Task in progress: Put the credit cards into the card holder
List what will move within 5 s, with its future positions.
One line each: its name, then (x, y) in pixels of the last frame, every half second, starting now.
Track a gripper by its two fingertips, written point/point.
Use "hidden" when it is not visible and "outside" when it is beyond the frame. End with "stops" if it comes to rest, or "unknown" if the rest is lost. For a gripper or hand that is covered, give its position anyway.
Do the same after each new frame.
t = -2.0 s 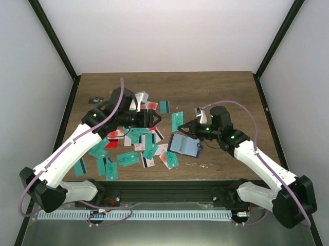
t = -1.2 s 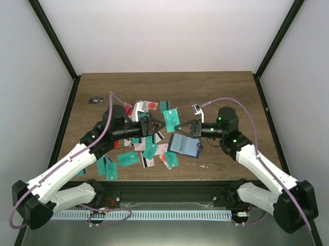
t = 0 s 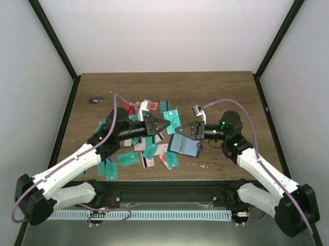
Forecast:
teal VIP card: (172, 121) (171, 124) (173, 132) (181, 140) (183, 141) (184, 142) (186, 143) (189, 144) stops
robot's left gripper: (169, 124)/(170, 123) (169, 126)/(169, 126) (170, 134)/(170, 134) (182, 136)/(182, 136) (181, 140)/(181, 140) (182, 141)/(182, 141) (185, 142)/(185, 142) (187, 144)/(187, 144) (189, 145)/(189, 145) (189, 146)/(190, 145) (185, 146)/(191, 146)
robot's right gripper: (176, 130)/(176, 130) (177, 129)/(180, 130) (188, 136)/(198, 140) (202, 146)/(209, 151) (200, 151)/(204, 154) (198, 151)/(202, 154) stops

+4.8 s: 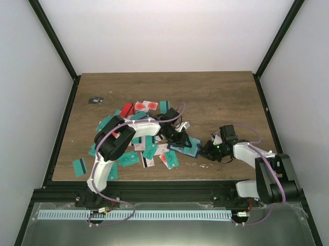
robot's left gripper: (187, 146)/(191, 146) (181, 144)/(191, 144) (181, 142)/(187, 142) (181, 146)/(185, 146) (183, 148)/(187, 148) (181, 146)/(186, 146) (186, 144)/(186, 144) (186, 147)/(186, 147) stops
robot's right gripper: (199, 153)/(201, 154) (199, 152)/(201, 154) (192, 148)/(195, 150) (192, 150)/(194, 152) (194, 145)/(197, 146) (193, 145)/(195, 146) (193, 145)/(196, 147) (194, 146)/(197, 148) (194, 145)/(199, 147) (193, 145)/(197, 147) (191, 145)/(195, 147)

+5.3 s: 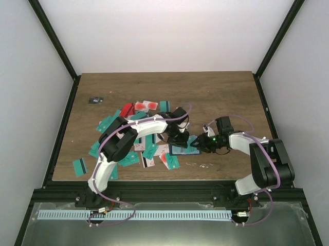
teal VIP card: (190, 145) (190, 145) (181, 145) (181, 145) (181, 145) (181, 145) (181, 145) hidden hidden hidden (181, 145)
teal VIP card: (172, 160) (172, 160) (172, 160) (172, 160) (172, 160) (172, 160) (172, 160) (168, 164) (163, 168) (164, 176) (165, 177)
white card with red circles: (167, 160) (167, 160) (167, 160) (167, 160) (167, 160) (167, 160) (167, 160) (165, 162) (164, 164) (165, 171) (165, 171)
robot's left gripper: (186, 147)/(186, 147) (185, 139)/(186, 139) (149, 126)/(151, 126) (137, 143)/(144, 142) (145, 153)/(152, 152) (150, 157)/(157, 156) (156, 160)/(162, 158) (164, 158)/(168, 157) (159, 166)/(163, 165) (165, 178)/(169, 178) (164, 172)/(169, 172)
robot's right gripper: (191, 145)/(195, 147) (191, 146)/(195, 148) (154, 133)/(159, 133) (173, 149)/(179, 150) (179, 162)/(186, 163) (177, 161)/(185, 162) (172, 159)/(180, 160) (167, 159)/(174, 160) (163, 168)/(169, 168) (166, 186)/(173, 186) (172, 182)/(179, 182)

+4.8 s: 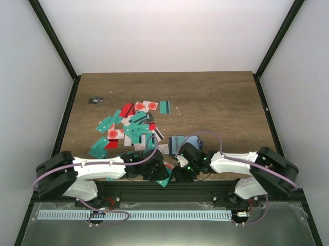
teal VIP card: (165, 177) (165, 177) (165, 177) (165, 177) (166, 176) (175, 155) (177, 143) (177, 135) (176, 134) (177, 132) (178, 140)
robot's left gripper: (164, 177)/(169, 176) (158, 170)/(163, 171) (153, 177)/(158, 178) (158, 179)/(162, 180) (158, 182)/(162, 182) (159, 160)/(164, 160) (161, 138)/(169, 138) (166, 131)/(171, 131) (171, 133)/(173, 133) (174, 132)/(174, 132) (175, 138)/(175, 138)
robot's right gripper: (169, 182)/(176, 182) (173, 179)/(180, 182) (166, 182)/(172, 186) (162, 180)/(168, 184) (166, 181)/(167, 182) (173, 167)/(173, 167) (181, 141)/(181, 141) (179, 141)/(179, 141) (179, 140)/(179, 140) (178, 138)/(179, 139) (194, 134)/(203, 138)

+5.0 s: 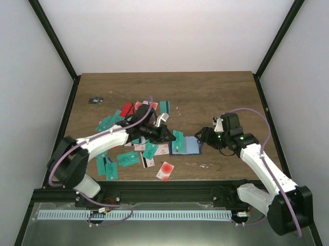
teal VIP card: (178, 141) (181, 143) (181, 145) (182, 145) (183, 144) (184, 143) (184, 143) (185, 142) stops
robot's left gripper: (176, 139)/(176, 139) (180, 142)/(180, 142) (179, 143)/(179, 143) (180, 144)/(180, 144) (181, 143)/(181, 143) (182, 142)/(182, 142) (183, 141)/(183, 141) (183, 141)/(183, 141) (184, 139)/(184, 139) stops
robot's right gripper: (196, 135)/(204, 139) (202, 142)/(209, 146) (201, 143)/(207, 147) (199, 145)/(205, 148) (197, 144)/(203, 147) (196, 143)/(201, 146) (196, 142)/(201, 145) (195, 141)/(200, 144) stops

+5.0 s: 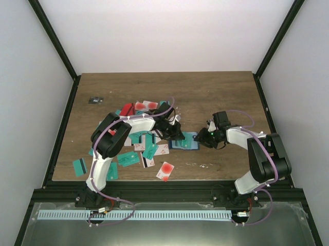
teal VIP card: (186, 141) (184, 140) (182, 140) (183, 140) (184, 139) (185, 140) (185, 143) (185, 147) (181, 149) stops
blue card holder: (184, 141) (183, 141) (182, 141) (181, 140) (180, 140) (180, 140) (180, 143) (179, 147) (175, 148) stops
robot's left gripper: (183, 138)/(184, 138) (182, 138)/(182, 138) (180, 139)/(180, 139) (179, 139)/(179, 139) (182, 138)/(182, 138) (184, 138)/(184, 138) (184, 143)/(184, 143) (180, 147)/(185, 145) (175, 148)/(185, 145) (177, 145)/(179, 145) (175, 148)/(176, 148)
robot's right gripper: (194, 140)/(199, 143) (193, 139)/(198, 142) (192, 139)/(197, 142) (192, 139)/(196, 142) (191, 139)/(196, 142) (191, 139)/(196, 142) (189, 141)/(195, 144) (191, 142)/(199, 145) (190, 141)/(198, 144) (183, 149)/(189, 152) (181, 148)/(187, 150)

